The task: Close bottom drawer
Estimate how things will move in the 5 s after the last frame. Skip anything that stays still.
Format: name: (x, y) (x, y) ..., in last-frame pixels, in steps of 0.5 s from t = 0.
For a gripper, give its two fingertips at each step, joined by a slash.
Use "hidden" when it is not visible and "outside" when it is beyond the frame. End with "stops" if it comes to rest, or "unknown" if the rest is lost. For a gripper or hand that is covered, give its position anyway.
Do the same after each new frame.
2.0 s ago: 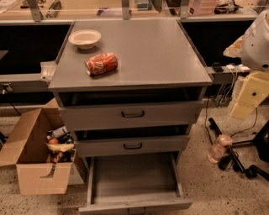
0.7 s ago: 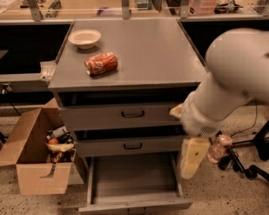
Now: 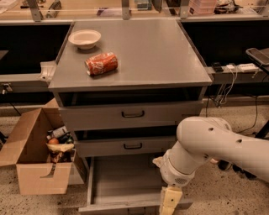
robot gripper with yellow fingers: (153, 161)/(164, 213) (153, 167)/(163, 213) (152, 173)/(162, 213) (151, 182)/(162, 213) (150, 190)/(161, 213) (154, 201)/(162, 213) (155, 213)/(158, 213) (154, 213)/(156, 213) (153, 213)/(155, 213) (156, 213)/(157, 213) (157, 213)/(158, 213)

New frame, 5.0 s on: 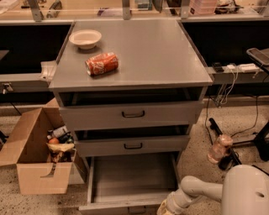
gray drawer with black handle: (134, 184) (134, 183) (134, 181) (134, 180) (134, 177) (134, 176) (134, 176) (133, 171) stops
robot gripper with yellow fingers: (157, 213)/(158, 213) (157, 211)/(158, 213) (156, 210)/(158, 212) (156, 206)/(157, 208) (156, 202)/(157, 205) (156, 199)/(157, 204) (156, 198)/(156, 208) (158, 185)/(162, 212) (157, 186)/(159, 204) (157, 188)/(156, 195) (156, 187)/(156, 190)

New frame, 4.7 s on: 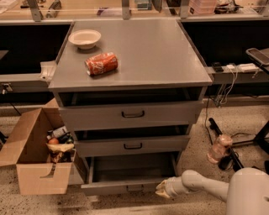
gray drawer with black handle: (133, 171) (133, 170) (132, 168) (132, 166) (132, 166) (132, 166) (132, 165) (132, 165) stops
robot gripper with yellow fingers: (156, 188)/(156, 192) (156, 186)/(156, 189) (156, 184)/(156, 186) (158, 180)/(158, 182) (158, 178)/(158, 180) (157, 177)/(157, 179) (156, 176)/(156, 178) (155, 175)/(155, 177) (154, 173)/(154, 176) (152, 172)/(152, 174) (153, 172)/(153, 174)

